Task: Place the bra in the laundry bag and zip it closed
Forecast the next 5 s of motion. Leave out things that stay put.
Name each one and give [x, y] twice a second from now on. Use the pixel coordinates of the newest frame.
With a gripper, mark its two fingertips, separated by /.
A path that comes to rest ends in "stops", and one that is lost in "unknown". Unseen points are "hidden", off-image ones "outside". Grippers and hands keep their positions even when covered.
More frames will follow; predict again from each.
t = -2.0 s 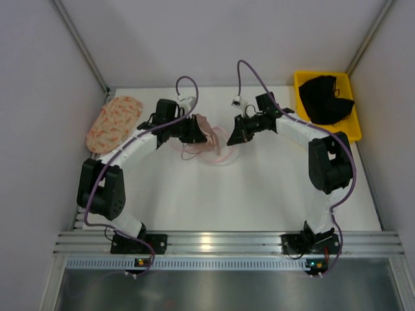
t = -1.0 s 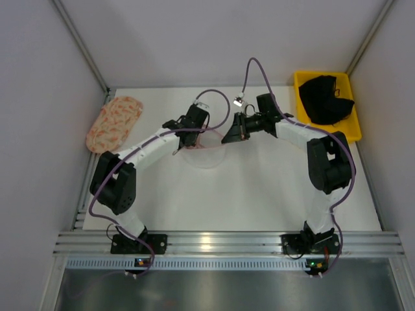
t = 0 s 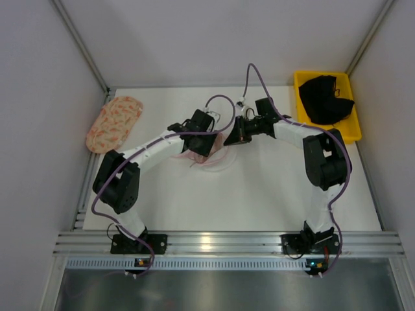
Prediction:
pink bra: [208, 148] [208, 147] [214, 146] [215, 148] [203, 141] [215, 157] [222, 162] [229, 155] [240, 160] [233, 156] [229, 151]
white mesh laundry bag with pink trim: [209, 152] [208, 152] [215, 153] [221, 154] [205, 147] [215, 159] [217, 162] [219, 162] [229, 166] [221, 161] [219, 155]
robot's left gripper: [199, 149]/[208, 153] [200, 147]/[212, 150] [214, 145]/[215, 146] [211, 153]/[211, 153] [185, 138]/[185, 138] [213, 152]/[213, 153] [222, 156]/[222, 156] [228, 154]/[228, 154] [243, 162]/[243, 162] [223, 151]/[237, 153] [170, 144]/[187, 142]
robot's right gripper: [224, 144]/[224, 144] [225, 146]/[225, 146] [226, 146]/[226, 146] [230, 138]/[230, 138] [225, 137]/[225, 137] [223, 140]/[223, 140] [227, 144]/[227, 144] [240, 142]/[240, 142] [242, 145]/[242, 145] [249, 142]/[249, 142] [251, 141]/[251, 141]

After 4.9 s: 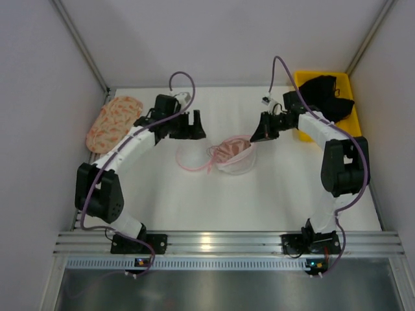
pink bra: [230, 151] [229, 152] [229, 148] [227, 143] [225, 145] [229, 152] [231, 166] [224, 179] [220, 187] [218, 188] [217, 189]
white mesh laundry bag with pink trim: [219, 155] [218, 155] [218, 148] [217, 137] [221, 144] [229, 153] [235, 166] [229, 176] [227, 180] [224, 179] [223, 179]
robot's left gripper: [188, 136]/[205, 136] [168, 162]/[181, 157] [183, 150]/[183, 150] [173, 107]/[173, 107] [190, 117]/[190, 117] [219, 112]/[219, 112] [228, 152]/[228, 152] [218, 173]/[218, 173] [216, 177]/[216, 177] [213, 166]/[211, 176] [196, 126]/[204, 147]
robot's right gripper: [251, 141]/[251, 141] [251, 143]/[251, 143] [251, 146]/[251, 146] [248, 133]/[248, 133] [239, 144]/[239, 144] [260, 137]/[266, 141] [265, 117]/[273, 122] [239, 148]/[243, 151] [236, 168]/[237, 172] [234, 170]/[234, 170] [236, 165]/[236, 165]

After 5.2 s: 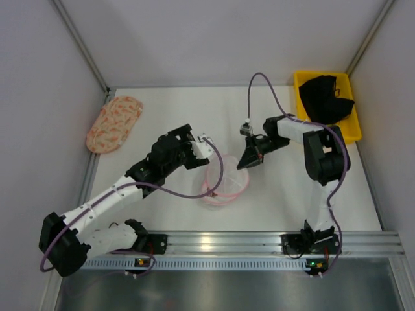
pink bra: [216, 190] [218, 172] [220, 153] hidden hidden hidden hidden hidden hidden hidden hidden
white mesh laundry bag with pink trim: [224, 181] [225, 167] [226, 148] [226, 144] [224, 146] [219, 149] [220, 150] [223, 147] stops
robot's left gripper: [187, 130]/[199, 151] [179, 135]/[193, 138] [194, 128]/[203, 126] [204, 141]/[212, 132] [217, 138]/[218, 132] [213, 135]/[213, 135] [212, 135]/[212, 135] [217, 131]/[217, 131] [221, 132]/[221, 132] [221, 135]/[221, 135] [219, 136]/[219, 133]
robot's right gripper: [237, 169]/[237, 169] [235, 161]/[235, 161] [240, 138]/[240, 138] [237, 136]/[237, 137] [235, 139]/[235, 139] [240, 133]/[245, 138] [236, 143]/[241, 148] [251, 142]/[256, 149] [235, 149]/[240, 156] [236, 148]/[237, 150] [236, 150]/[236, 150]

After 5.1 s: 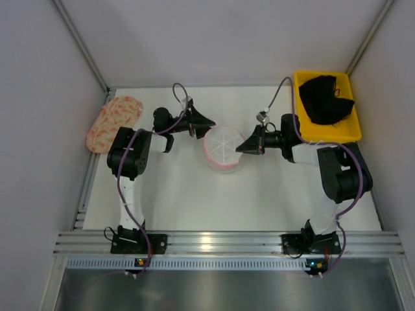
white mesh laundry bag with pink trim: [224, 149] [224, 151] [222, 151] [218, 153] [217, 153] [217, 153] [217, 154] [218, 152] [222, 143] [219, 146] [217, 148]
robot's left gripper: [215, 130]/[215, 123] [196, 105]/[202, 112] [228, 155]/[225, 161] [230, 162]/[224, 170] [233, 151]/[228, 157] [234, 154]/[229, 159] [232, 154]/[231, 155] [228, 158]/[227, 159] [217, 174]/[217, 174] [231, 155]/[229, 159] [232, 153]/[228, 158]
robot's right gripper: [236, 150]/[236, 150] [235, 145]/[235, 145] [230, 142]/[230, 142] [228, 144]/[228, 144] [227, 146]/[227, 146] [226, 147]/[226, 147] [225, 146]/[226, 146] [224, 144]/[224, 144] [228, 135]/[228, 135] [226, 140]/[226, 141] [226, 139]/[226, 139]

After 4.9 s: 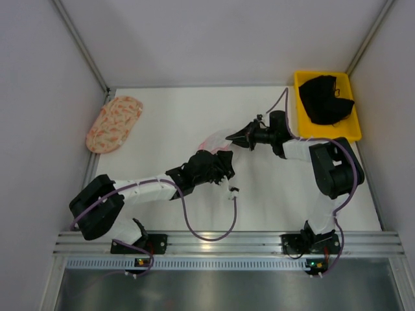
robot's left gripper: [233, 153]/[229, 158] [231, 151]/[226, 157] [229, 154]/[228, 155] [225, 159]/[225, 159] [222, 165]/[222, 165] [228, 163]/[228, 163] [231, 159]/[231, 159] [229, 162]/[229, 162] [226, 168]/[226, 168] [231, 163]/[231, 163] [233, 152]/[233, 152]
robot's right gripper: [226, 139]/[226, 139] [226, 141]/[226, 141] [226, 141]/[226, 142] [225, 141]/[225, 141] [223, 138]/[223, 139] [236, 138]/[243, 145] [229, 151]/[230, 152] [230, 140]/[230, 140] [231, 132]/[234, 135] [230, 137]/[235, 143] [223, 142]/[223, 142]

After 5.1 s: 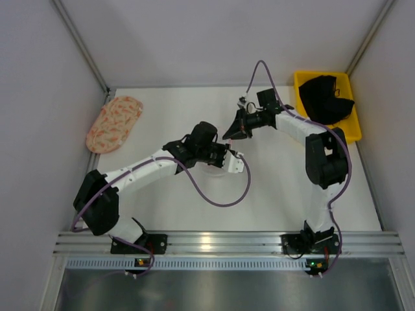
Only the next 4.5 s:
robot's left gripper: [232, 156]/[232, 156] [227, 161]/[227, 161] [233, 158]/[233, 158] [232, 156]/[232, 156] [224, 166]/[224, 166] [235, 154]/[235, 154] [236, 155]/[236, 155] [228, 165]/[228, 165] [233, 158]/[233, 158] [236, 156]/[236, 156]
robot's right gripper: [224, 138]/[224, 138] [225, 128]/[228, 132] [236, 134]/[241, 139] [224, 147]/[224, 147] [225, 134]/[225, 134] [232, 128]/[238, 133] [223, 149]/[224, 150] [227, 139]/[227, 139] [230, 130]/[236, 135] [226, 150]/[228, 152]

